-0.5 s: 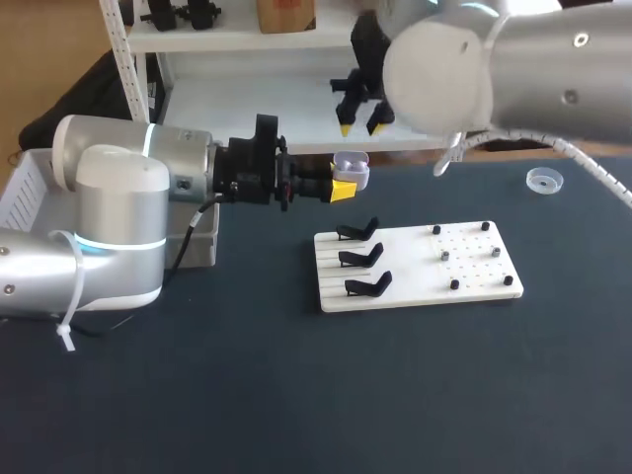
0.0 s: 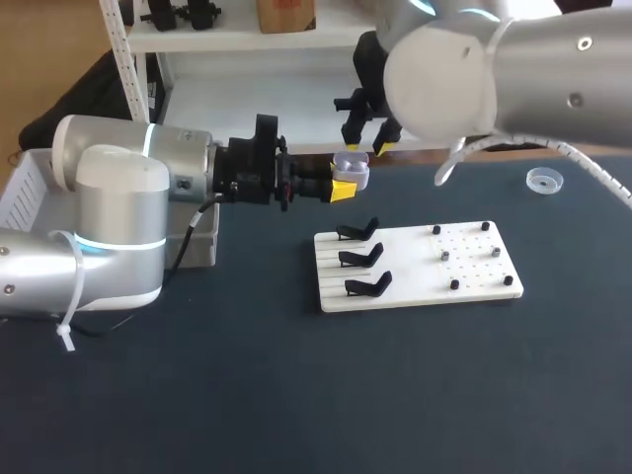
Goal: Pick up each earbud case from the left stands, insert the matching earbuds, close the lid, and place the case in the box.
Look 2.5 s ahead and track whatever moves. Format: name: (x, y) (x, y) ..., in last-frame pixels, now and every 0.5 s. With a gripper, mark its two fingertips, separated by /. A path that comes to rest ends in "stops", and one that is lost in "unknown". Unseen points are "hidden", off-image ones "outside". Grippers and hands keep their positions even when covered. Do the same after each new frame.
lavender earbud case: (351, 172) (352, 175) (328, 159) (245, 136) (173, 160) (158, 186)
robot's left gripper: (353, 180)/(354, 188) (353, 180)/(354, 188) (330, 162)/(332, 171) (246, 134)/(248, 143) (168, 166)/(171, 173) (155, 195)/(160, 202)
robot's right gripper: (354, 153)/(377, 152) (353, 145)/(377, 145) (384, 166)/(434, 185) (408, 227)/(457, 252) (418, 253)/(466, 284) (421, 263)/(469, 294)

